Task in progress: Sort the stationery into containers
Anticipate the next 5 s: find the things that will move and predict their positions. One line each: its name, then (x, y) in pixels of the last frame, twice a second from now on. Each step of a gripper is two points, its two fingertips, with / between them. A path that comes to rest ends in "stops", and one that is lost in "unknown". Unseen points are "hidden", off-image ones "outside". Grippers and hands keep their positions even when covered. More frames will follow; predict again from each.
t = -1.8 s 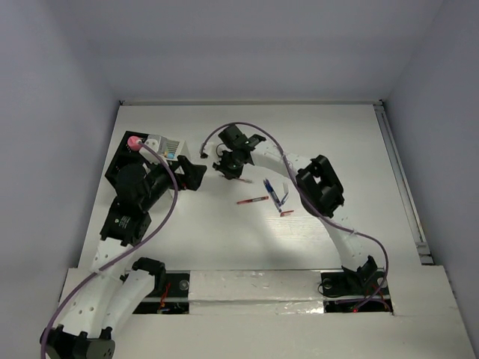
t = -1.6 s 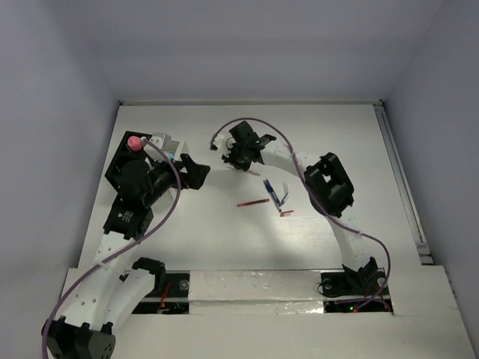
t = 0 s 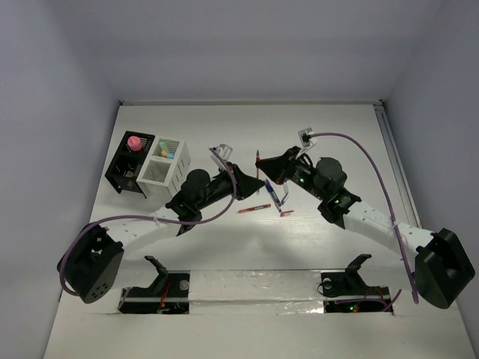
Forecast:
red gel pen: (257, 172) (254, 174) (249, 175) (242, 175) (235, 174) (233, 174) stops
red pen cap: (287, 213) (287, 213) (287, 213) (287, 213) (287, 213) hidden hidden hidden hidden hidden (270, 209)
robot's left gripper: (262, 180)/(263, 181) (261, 181)/(262, 181) (254, 184)/(255, 185) (241, 181)/(242, 182) (241, 182)/(241, 183) (241, 183)/(242, 184) (239, 183)/(240, 183) (233, 180)/(234, 180) stops
robot's right gripper: (256, 161)/(257, 161) (254, 167)/(261, 165) (279, 184)/(281, 184) (281, 205)/(295, 201) (280, 217)/(295, 210) (275, 222)/(288, 213) (267, 215)/(276, 210) (260, 213)/(267, 206) stops

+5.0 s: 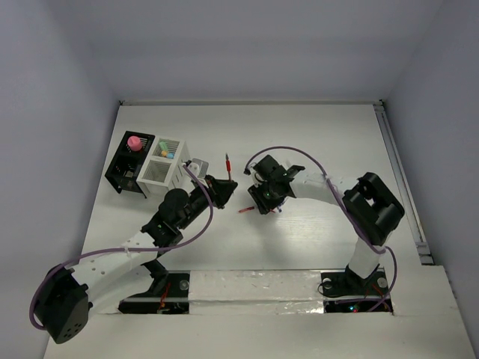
red gel pen: (230, 174) (230, 174) (235, 176) (246, 184) (252, 189) (254, 190) (253, 189) (253, 189) (252, 189) (252, 195) (252, 201)
red pen cap: (270, 209) (269, 213) (271, 200) (269, 172) (262, 162) (256, 163) (255, 168) (254, 171) (254, 172) (253, 177) (253, 182)
robot's left gripper: (234, 181)/(235, 182) (234, 181)/(235, 182) (238, 183)/(239, 183) (251, 193)/(252, 193) (257, 200)/(258, 201) (257, 198)/(258, 199) (256, 196)/(257, 197) (256, 196)/(257, 196) (255, 197)/(256, 197) (258, 207)/(258, 207) (256, 213)/(257, 213)
robot's right gripper: (260, 213)/(267, 208) (264, 210)/(264, 210) (266, 194)/(266, 194) (271, 165)/(271, 165) (262, 152)/(262, 152) (257, 157)/(257, 157) (257, 161)/(257, 161) (253, 168)/(253, 168) (253, 169)/(253, 169) (253, 181)/(253, 181) (252, 187)/(252, 187)

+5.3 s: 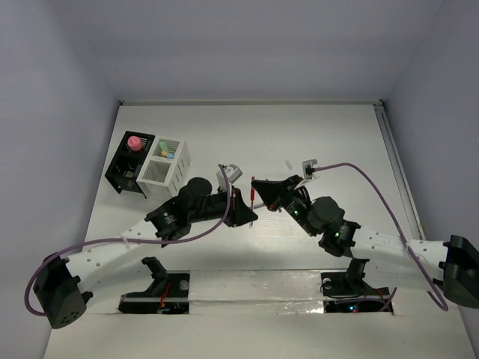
red gel pen: (252, 204) (257, 203) (251, 164) (256, 177) (256, 177) (255, 177) (258, 156) (206, 149) (156, 159) (153, 162) (153, 168)
red pen cap: (253, 185) (263, 185) (249, 144) (255, 158) (254, 159) (253, 160) (257, 138) (204, 135) (151, 147) (149, 150) (152, 158)
robot's left gripper: (256, 212)/(257, 213) (259, 210)/(259, 211) (257, 173)/(258, 174) (263, 187)/(263, 188) (263, 189)/(263, 190) (263, 187)/(263, 188) (237, 181)/(252, 190) (158, 172)/(182, 174) (141, 174)/(169, 174) (142, 174)/(170, 174) (144, 172)/(173, 172)
robot's right gripper: (251, 186)/(251, 186) (262, 184)/(262, 184) (257, 220)/(264, 214) (271, 194)/(285, 177) (247, 178)/(262, 166) (251, 169)/(252, 169) (251, 150)/(253, 149) (199, 145)/(200, 143) (148, 157)/(149, 156) (146, 163)/(147, 162) (155, 177)/(166, 164)

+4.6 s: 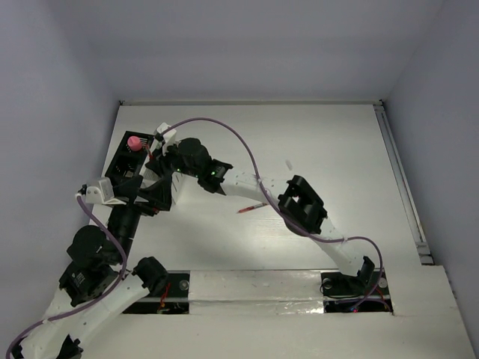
red pen cap: (148, 150) (153, 160) hidden (153, 160) stops
dark purple pen: hidden hidden (274, 194) (274, 194) (274, 194) (274, 194) (275, 193) (276, 193) (276, 189) (270, 185) (262, 180)
robot's left gripper: (142, 174)/(171, 174) (145, 172)/(174, 171) (197, 170)/(222, 178) (224, 185)/(243, 192) (229, 194)/(248, 200) (232, 194)/(250, 201) (232, 194)/(251, 201) (233, 194)/(251, 201) (234, 195)/(252, 201) (242, 196)/(254, 200) (257, 189)/(264, 191)
robot's right gripper: (145, 165)/(149, 160) (165, 177)/(175, 165) (251, 180)/(251, 180) (274, 186)/(280, 184) (272, 184)/(275, 183) (267, 187)/(270, 186) (270, 183)/(273, 182) (271, 184)/(274, 183) (273, 182)/(273, 182) (271, 163)/(271, 163) (259, 170)/(259, 170)

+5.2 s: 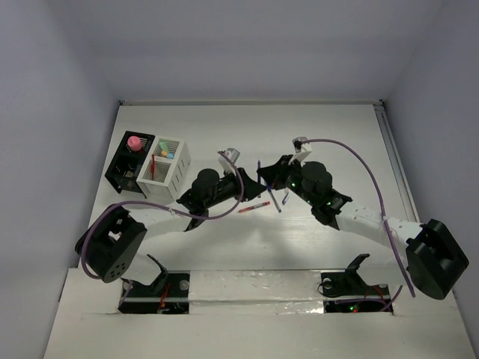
dark purple pen: (259, 179) (256, 176) (251, 175) (249, 176) (251, 180) (252, 182) (252, 182) (249, 177) stops
robot's left gripper: (263, 185)/(265, 186) (262, 184)/(263, 185) (254, 181)/(255, 181) (253, 182)/(254, 183) (254, 187)/(255, 188) (256, 189)/(257, 189) (256, 188)/(257, 189) (253, 181)/(254, 181) stops
robot's right gripper: (258, 169)/(258, 169) (257, 171)/(265, 170) (287, 165)/(290, 166) (287, 157)/(298, 156) (288, 165)/(293, 164) (285, 165)/(286, 165) (274, 170)/(285, 165) (267, 166)/(276, 164) (260, 174)/(275, 173) (264, 170)/(281, 170) (268, 163)/(287, 163)

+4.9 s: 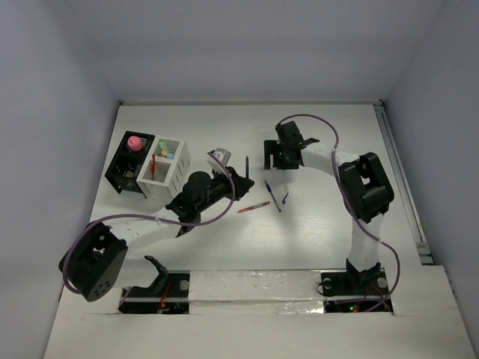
clear pen cap: hidden hidden hidden hidden hidden hidden (272, 157) (262, 152) (255, 152) stops
robot's right gripper: (267, 167)/(285, 167) (270, 160)/(289, 160) (267, 166)/(284, 167) (267, 159)/(279, 159) (274, 158)/(280, 157) (275, 155)/(277, 155) (275, 158)/(277, 158) (265, 141)/(266, 142) (254, 142)/(255, 142) (253, 145)/(255, 145) (253, 147)/(254, 147)

